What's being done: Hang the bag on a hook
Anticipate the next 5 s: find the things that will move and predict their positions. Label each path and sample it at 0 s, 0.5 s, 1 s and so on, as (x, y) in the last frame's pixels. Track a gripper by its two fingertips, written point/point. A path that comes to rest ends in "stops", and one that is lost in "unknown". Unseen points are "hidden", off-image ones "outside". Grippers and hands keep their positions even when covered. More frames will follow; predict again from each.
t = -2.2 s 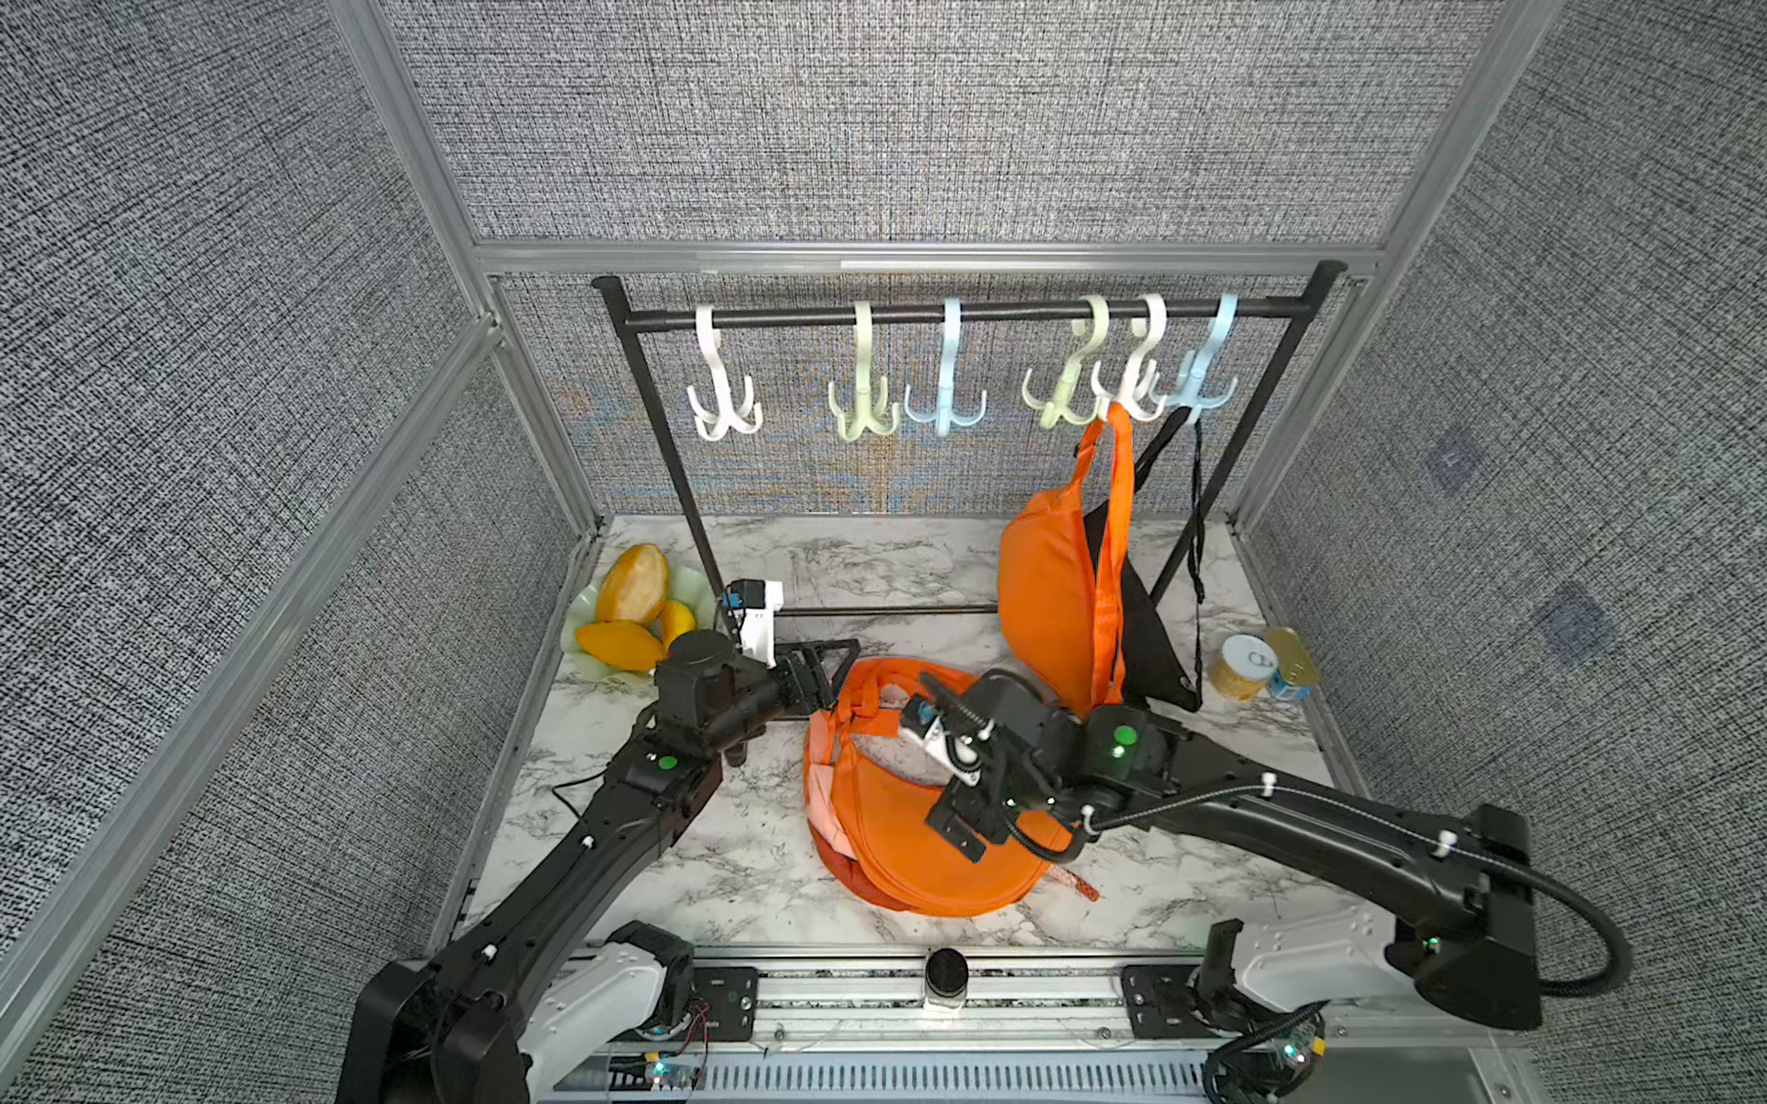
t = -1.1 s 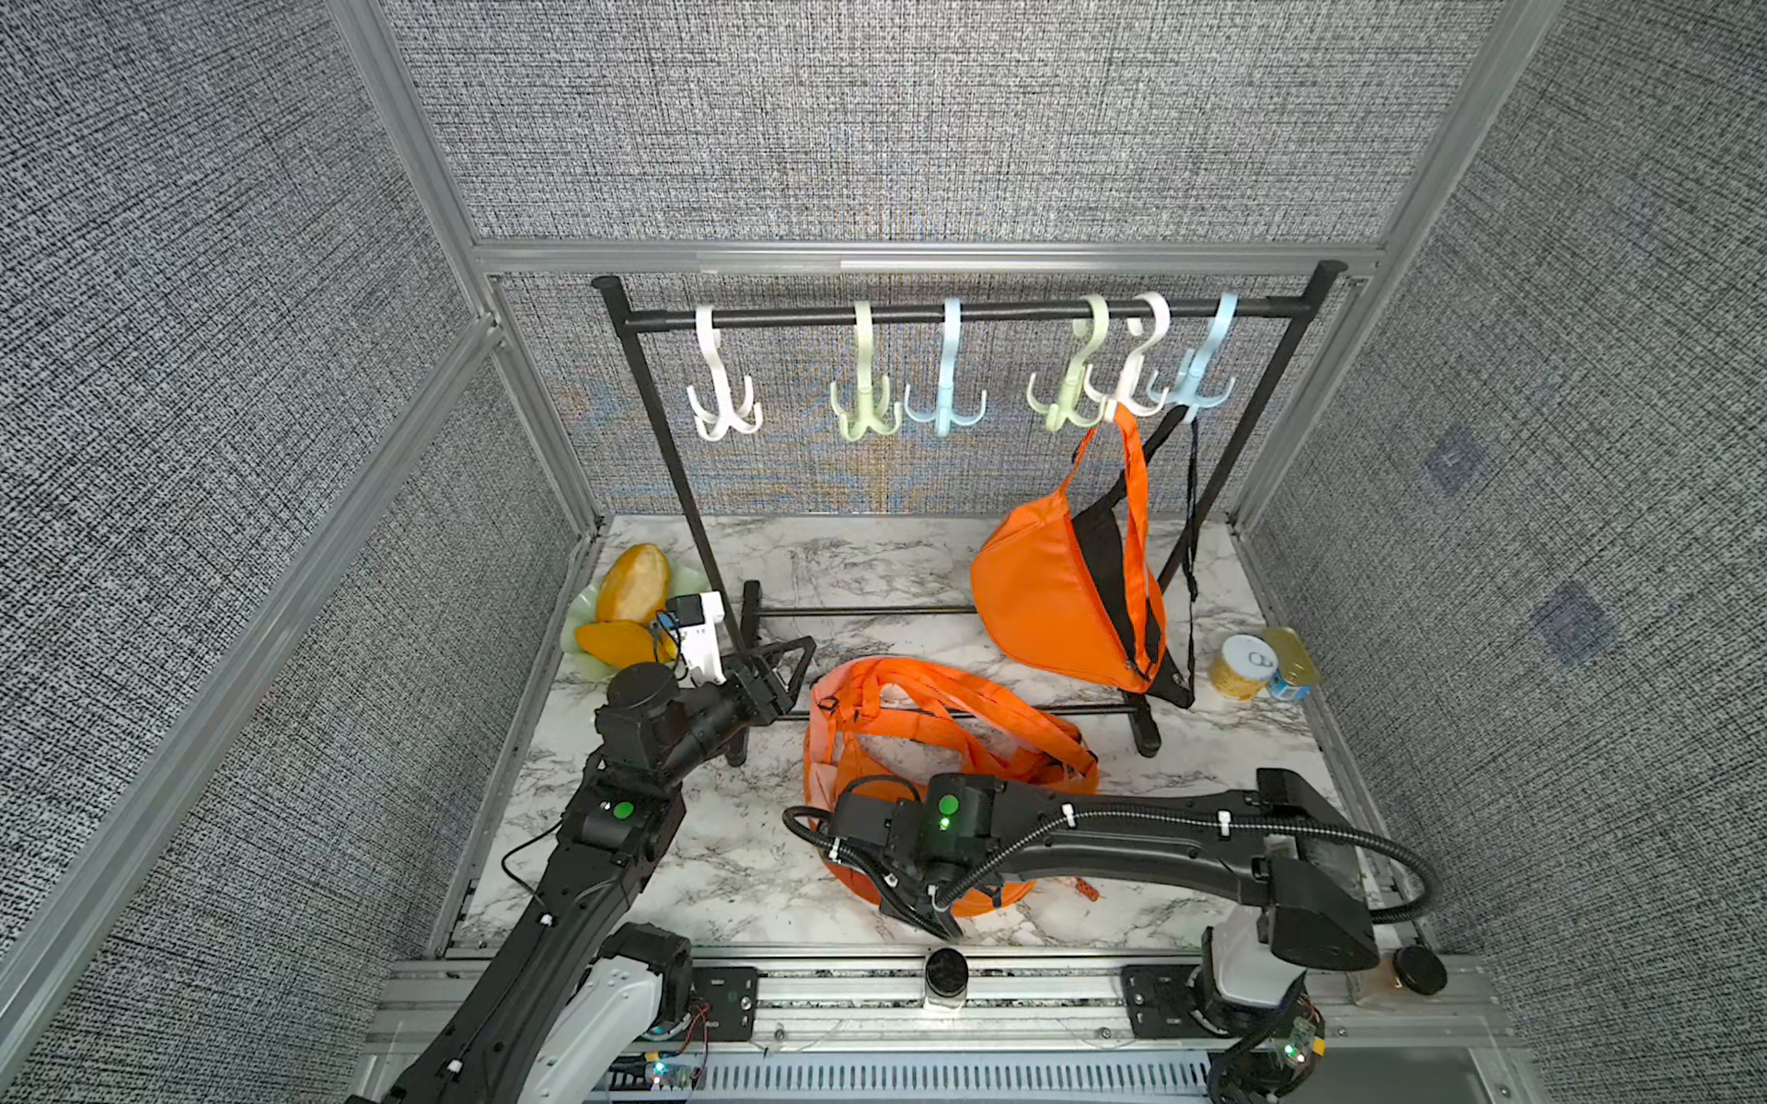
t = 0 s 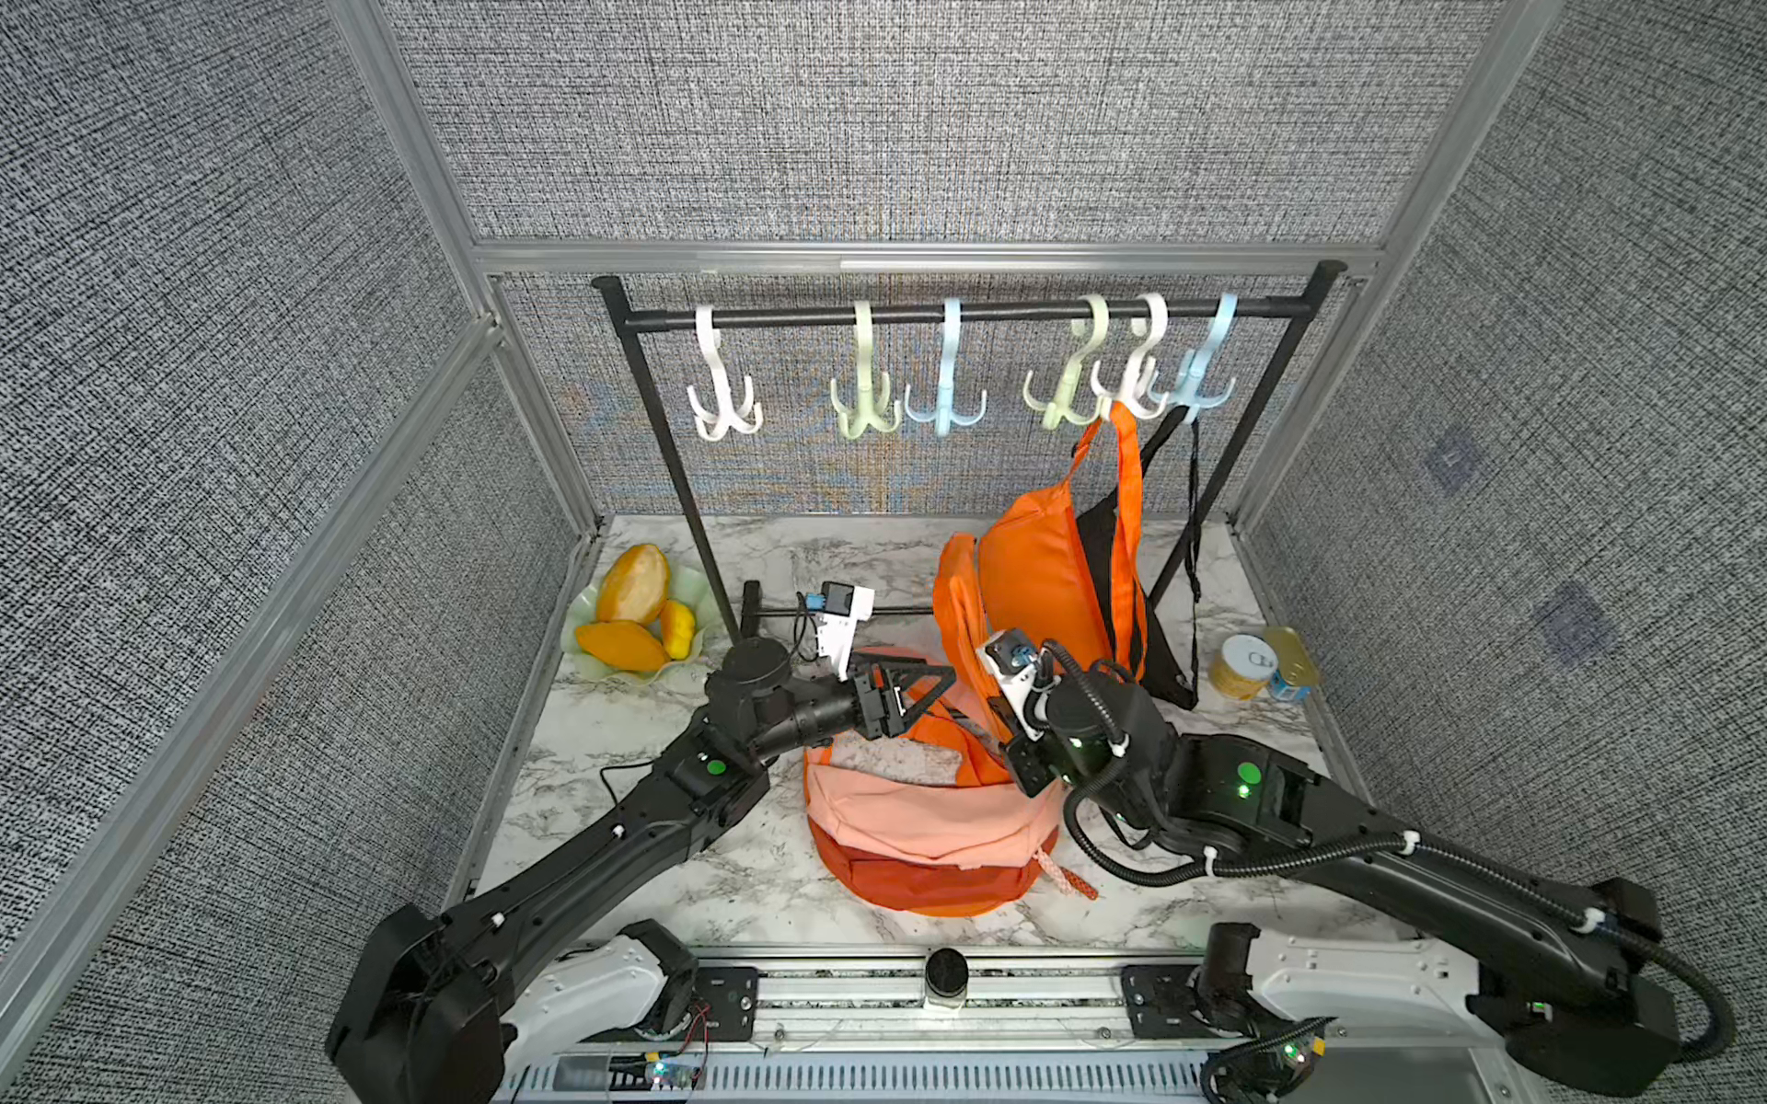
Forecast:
bright orange sling bag: (980, 657) (997, 646) (997, 641) (997, 645) (987, 658) (974, 671) (963, 678) (952, 679) (941, 662) (966, 588) (986, 555)
robot's left gripper: (926, 665)/(952, 674) (984, 665)/(1004, 672) (986, 661)/(991, 663) (961, 667)/(966, 671) (942, 680)/(946, 686) (931, 688)/(935, 694) (924, 691)/(928, 698) (914, 696)/(918, 702) (890, 684)/(895, 690) (917, 628)/(922, 632) (938, 604)/(943, 608)
robot's right gripper: (992, 700)/(996, 697) (970, 705)/(973, 702) (964, 707)/(979, 692) (1025, 697)/(1101, 648) (1067, 656)/(1146, 625) (1019, 641)/(1082, 605) (1012, 592)/(1072, 553) (1026, 563)/(1041, 551) (1065, 558)/(1066, 556) (1104, 471)/(1107, 470) (1106, 421)/(1109, 420)

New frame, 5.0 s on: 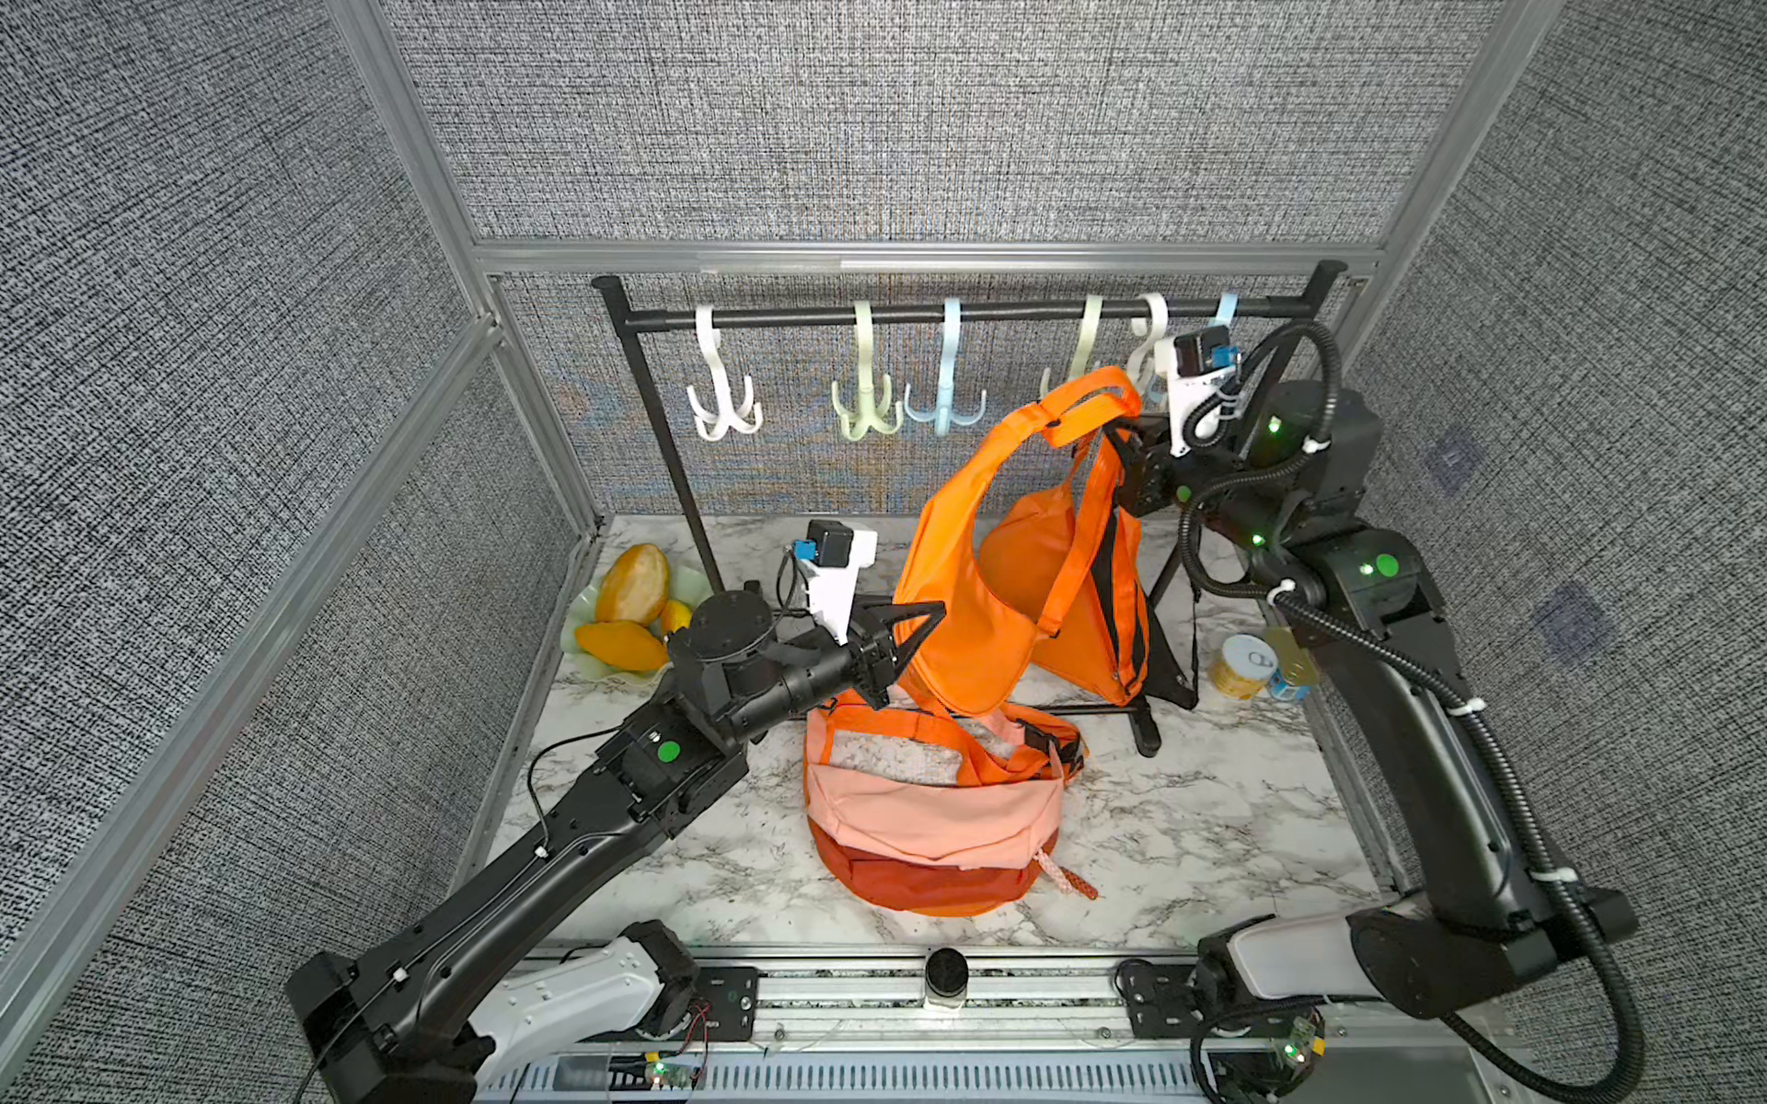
bright orange sling bag: (986, 555) (983, 554) (974, 554) (973, 573) (980, 579) (980, 572) (975, 597) (979, 587) (987, 567) (984, 572) (998, 574)
robot's left gripper: (938, 604)/(943, 608) (937, 605)/(942, 608) (925, 584)/(931, 587) (924, 611)/(929, 614) (934, 622)/(939, 624) (941, 598)/(947, 600) (934, 631)/(940, 632) (933, 614)/(949, 616) (919, 583)/(950, 585) (866, 584)/(924, 587) (806, 612)/(866, 614)
robot's right gripper: (1107, 421)/(1109, 420) (1091, 426)/(1093, 425) (1086, 412)/(1089, 411) (1071, 454)/(1074, 453) (1074, 444)/(1076, 443) (1065, 427)/(1067, 426) (1079, 475)/(1086, 472) (1077, 505)/(1113, 492) (1052, 527)/(1114, 498) (1010, 593)/(1086, 541) (956, 695)/(1012, 631)

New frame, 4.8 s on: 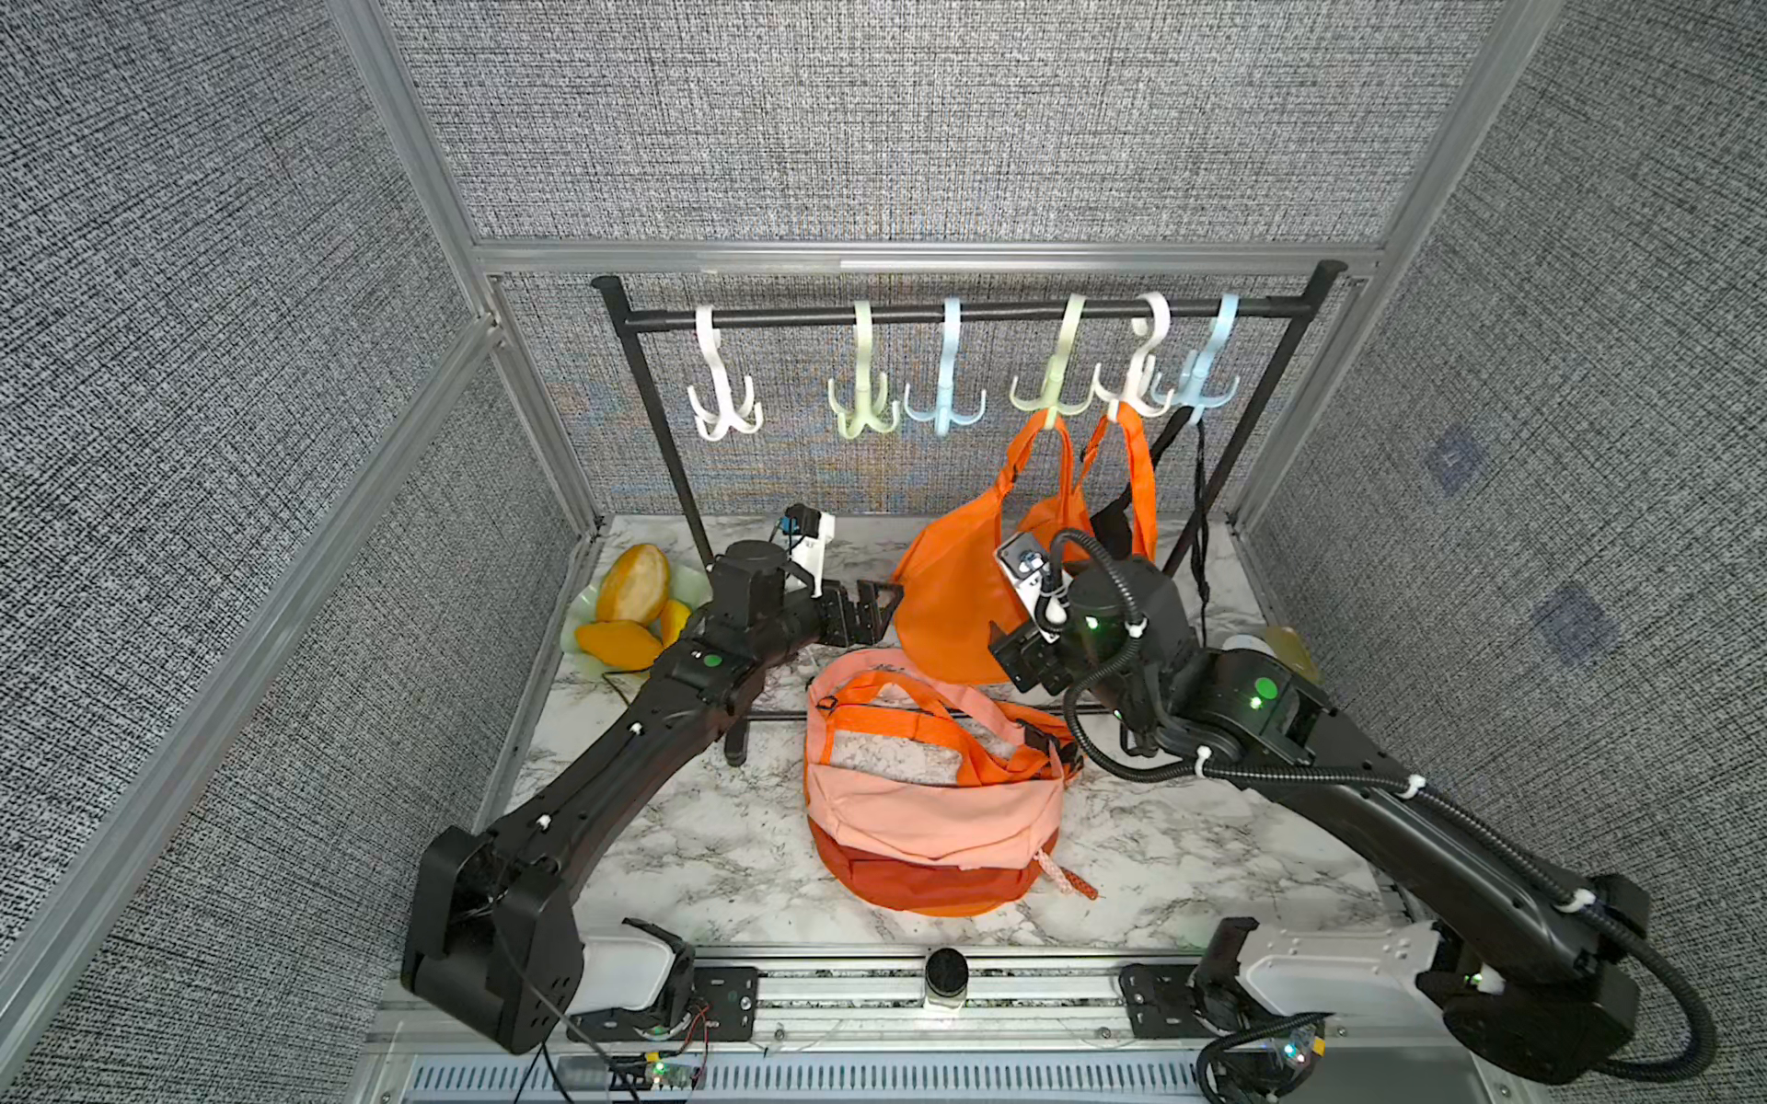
bright orange sling bag: (983, 574) (1016, 574) stops
pink sling bag: (931, 800) (926, 792) (923, 788) (916, 780) (918, 699) (924, 650) (931, 650) (941, 659) (937, 667) (932, 674) (923, 677)
robot's left gripper: (842, 586)/(901, 591) (769, 663)/(824, 654) (762, 670)/(812, 661) (766, 650)/(815, 651) (816, 641)/(853, 659) (874, 648)/(908, 670) (934, 642)/(960, 660) (941, 652)/(944, 653) (929, 665)/(934, 669) stops
robot's right gripper: (995, 624)/(1065, 569) (921, 818)/(954, 743) (917, 875)/(938, 814) (922, 805)/(923, 802) (961, 696)/(962, 694) (966, 661)/(968, 659) (920, 681)/(922, 679) (933, 687)/(968, 656) (1041, 649)/(1107, 627) (999, 705)/(1053, 678) (975, 678)/(1013, 655)

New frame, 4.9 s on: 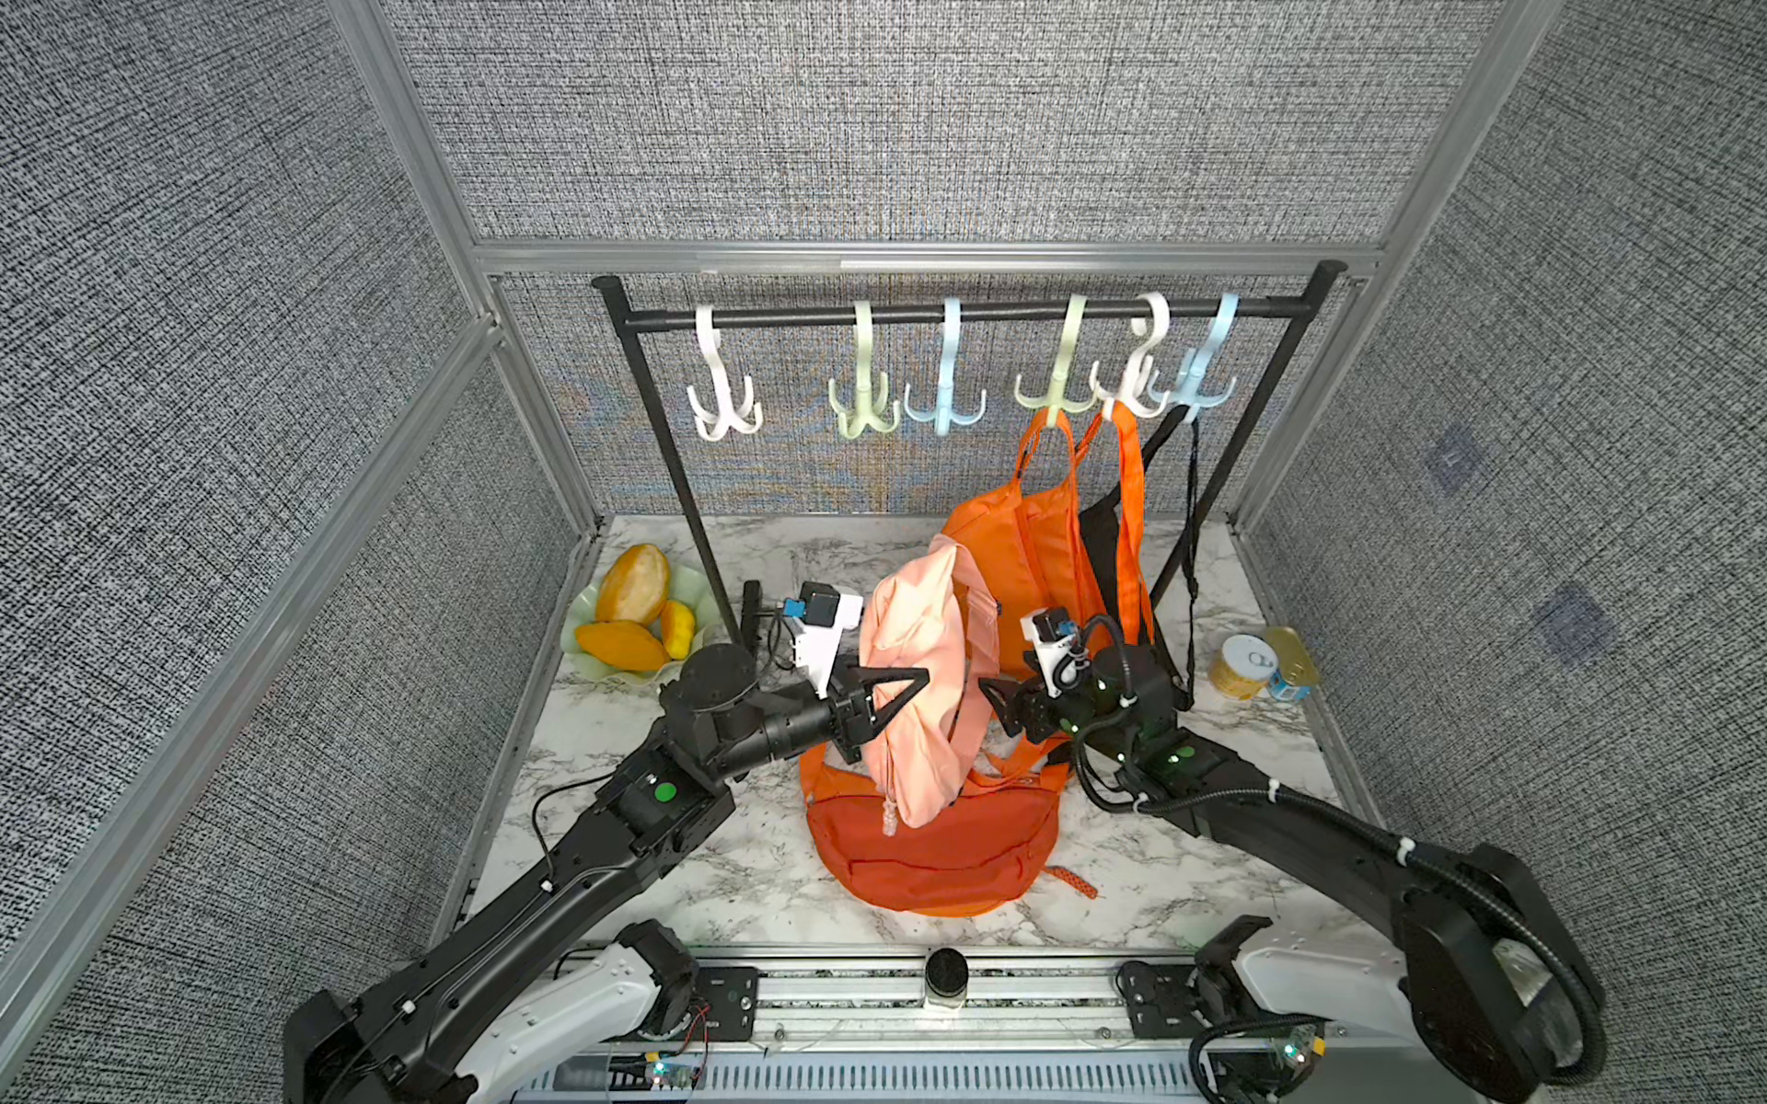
pink sling bag: (928, 679) (890, 662) (862, 635) (849, 595) (843, 558) (851, 539) (852, 535) (862, 542) (867, 536) (867, 535) (876, 553)
robot's left gripper: (923, 671)/(927, 675) (884, 664)/(889, 667) (837, 656)/(842, 658) (823, 635)/(829, 638) (819, 564)/(827, 564) (827, 537)/(834, 537) (831, 536)/(837, 535) (845, 564)/(850, 563) (848, 532)/(853, 531) (849, 526)/(854, 525) (857, 552)/(862, 550)
robot's right gripper: (978, 683)/(1021, 658) (986, 650)/(988, 649) (1017, 526)/(1020, 525) (997, 421)/(999, 420) (988, 424)/(991, 423) (986, 414)/(988, 413) (979, 455)/(981, 454) (978, 479)/(980, 478) (975, 448)/(977, 447) (967, 455)/(969, 454) (983, 482)/(985, 481)

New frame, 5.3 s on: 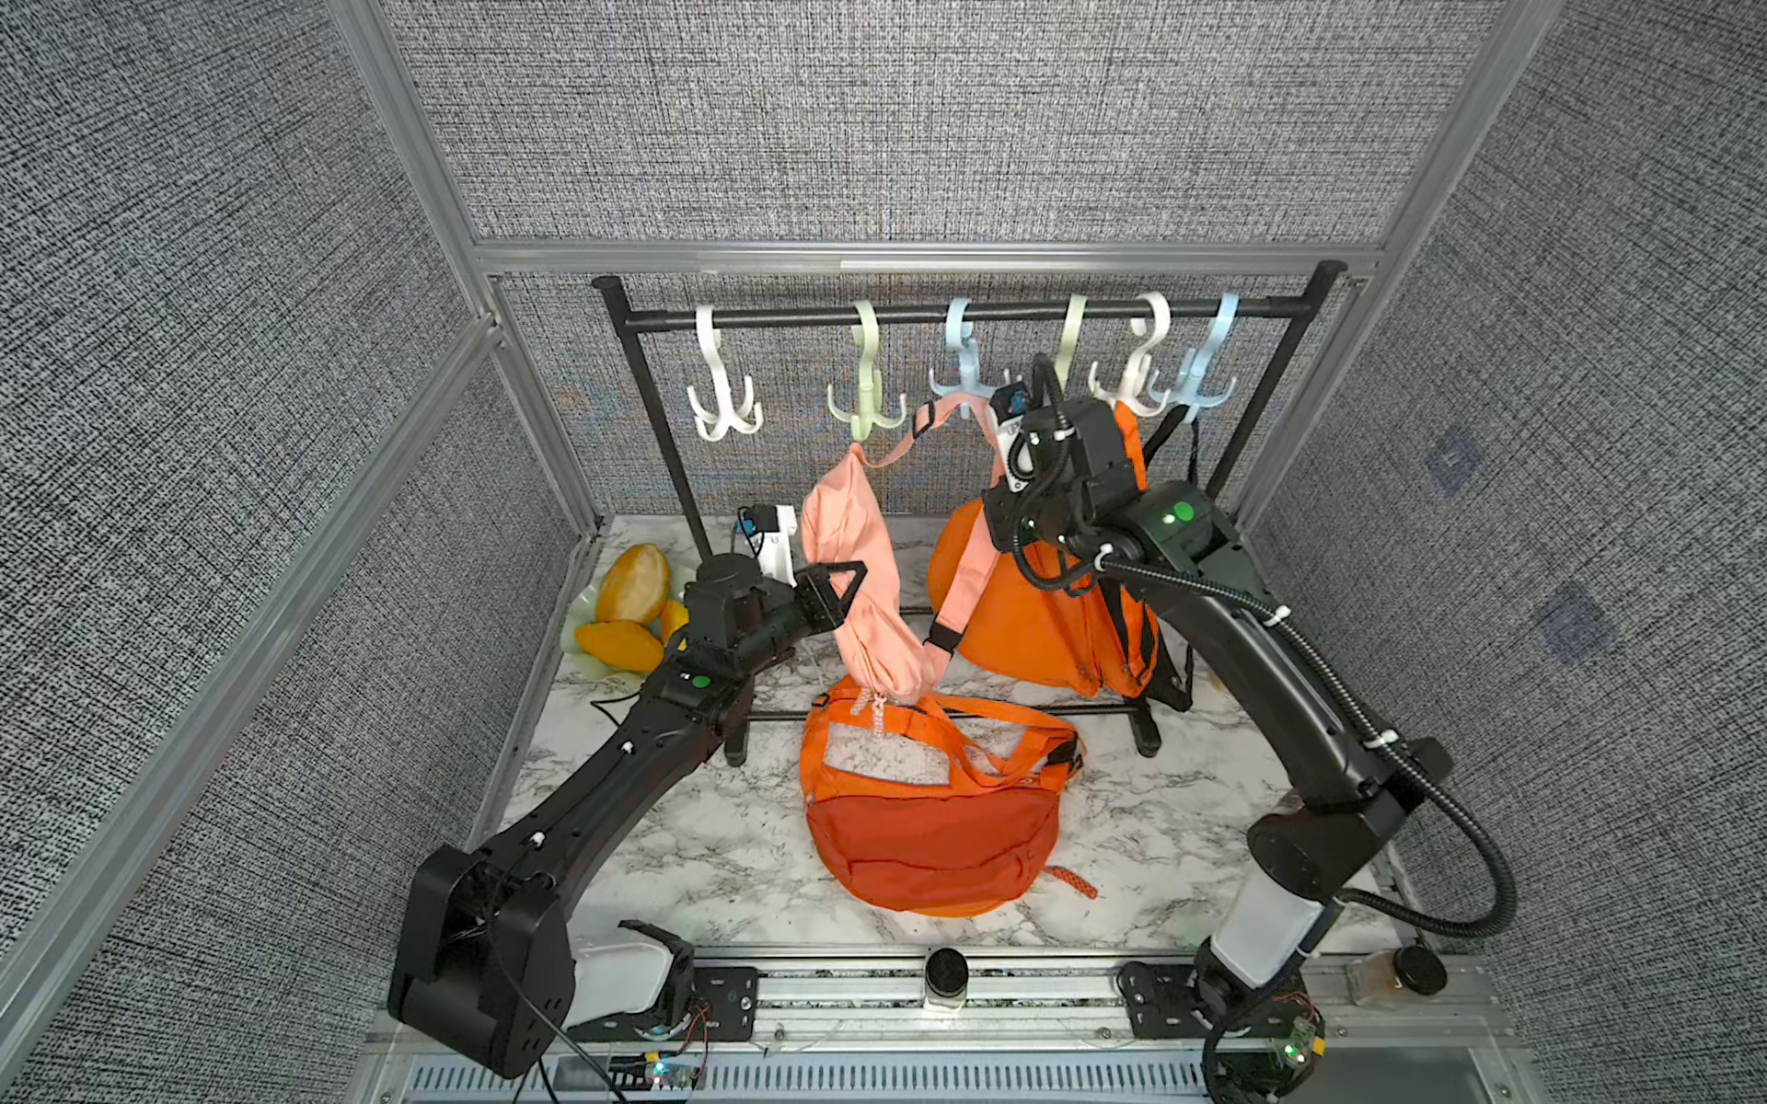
pink sling bag: (883, 566) (899, 579) (909, 588) (914, 576) (925, 593) stops
dark red-orange sling bag: (936, 820) (936, 820) (936, 820) (936, 820) (936, 820) (936, 820) (936, 820) (936, 811) (931, 753) (924, 683) (917, 613)
robot's left gripper: (858, 568)/(863, 567) (871, 582)/(875, 580) (884, 584)/(887, 582) (877, 575)/(906, 560) (836, 560)/(887, 546) (781, 586)/(833, 575) (753, 618)/(796, 607) (735, 626)/(780, 617) (733, 619)/(779, 622) (820, 621)/(867, 641) (876, 619)/(928, 656)
robot's right gripper: (1003, 488)/(1005, 487) (1019, 497)/(1021, 496) (1029, 502)/(1041, 498) (1036, 523)/(1071, 511) (1019, 561)/(1074, 537) (951, 746)/(992, 687) (896, 894)/(917, 826) (894, 875)/(894, 873) (907, 759)/(909, 756) (945, 625)/(948, 623) (937, 581)/(940, 579)

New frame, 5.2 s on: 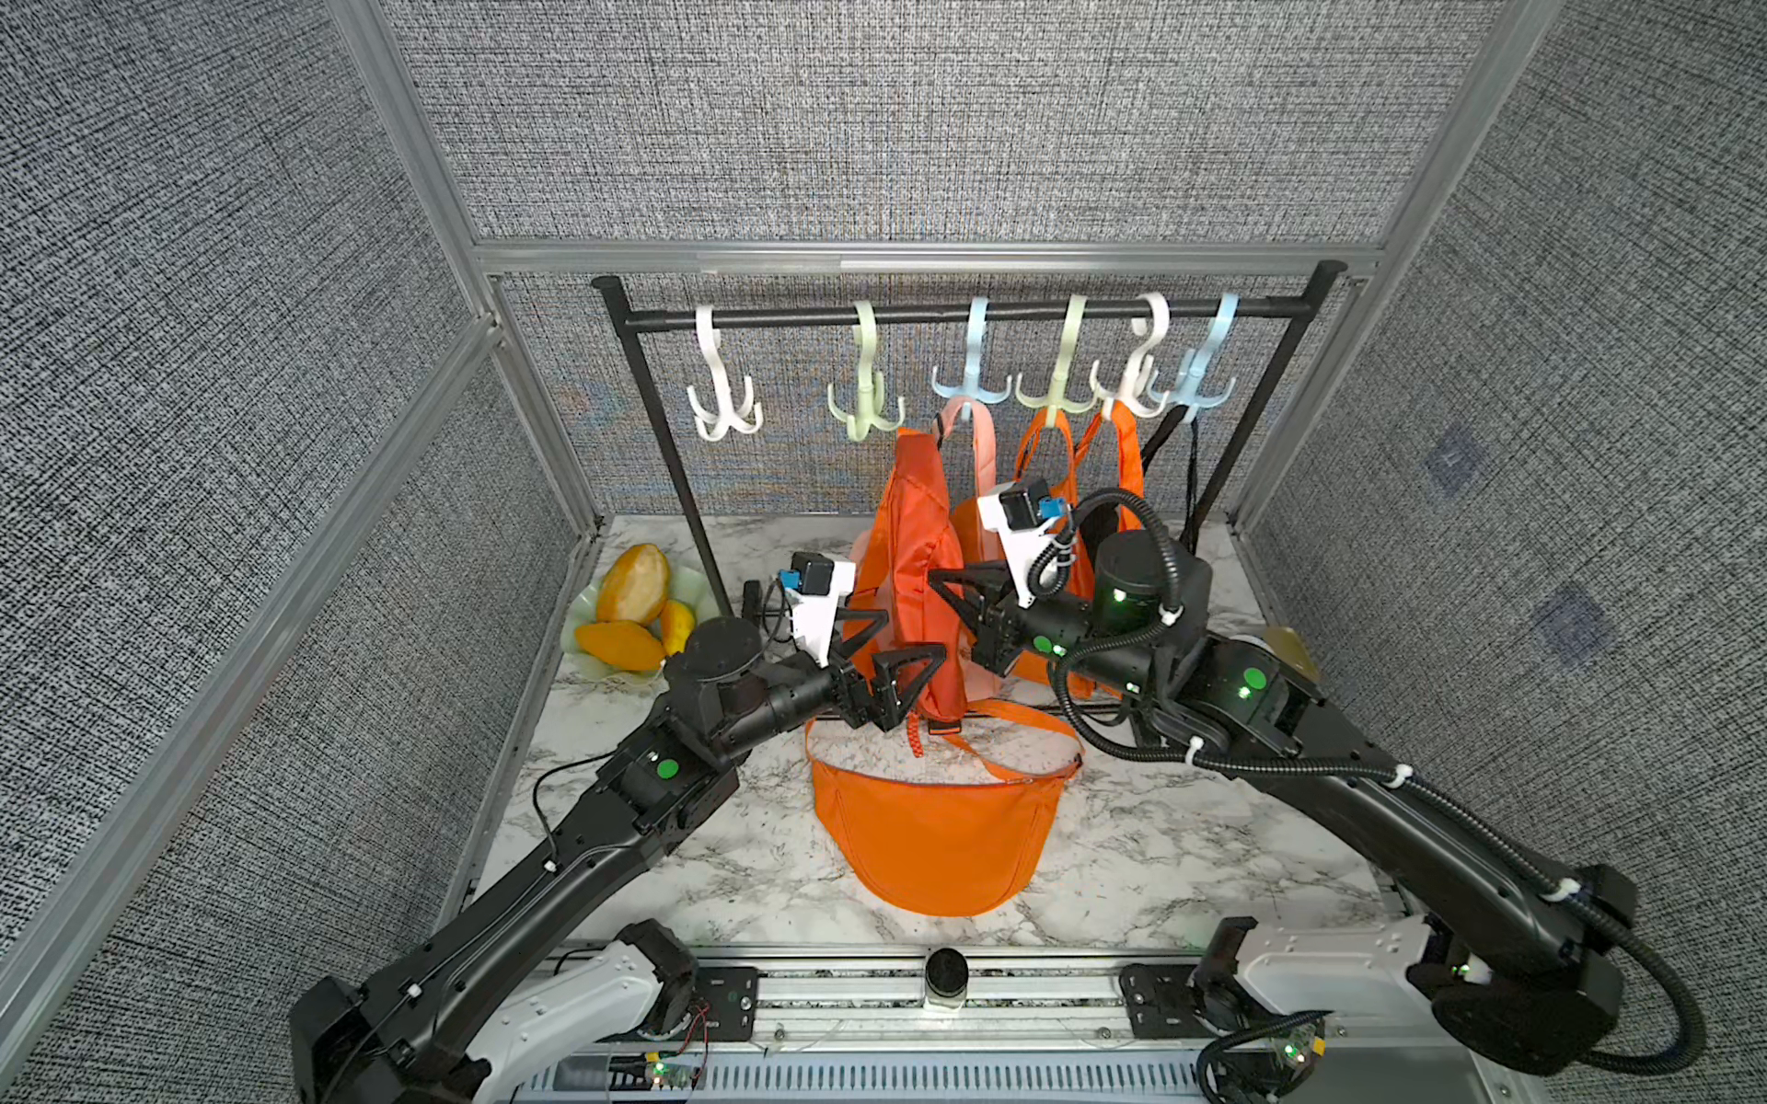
dark red-orange sling bag: (914, 585) (911, 604) (909, 609) (915, 628) (931, 654) (927, 659) (923, 657) (899, 643) (835, 586) (823, 556) (831, 546)
robot's left gripper: (888, 616)/(942, 651) (899, 606)/(947, 630) (914, 622)/(917, 624) (924, 627)/(928, 632) (922, 666)/(923, 673) (917, 669)/(919, 676) (910, 674)/(912, 682) (877, 668)/(880, 675) (824, 630)/(830, 635) (809, 602)/(815, 607) (820, 591)/(826, 595)
robot's right gripper: (930, 575)/(933, 573) (910, 591)/(913, 590) (919, 592)/(946, 575) (1005, 625)/(1065, 589) (1014, 689)/(1080, 653) (987, 688)/(1037, 664) (999, 653)/(1001, 652) (1000, 619)/(1003, 617) (955, 521)/(959, 519) (951, 482)/(956, 479) (947, 476)/(951, 474)

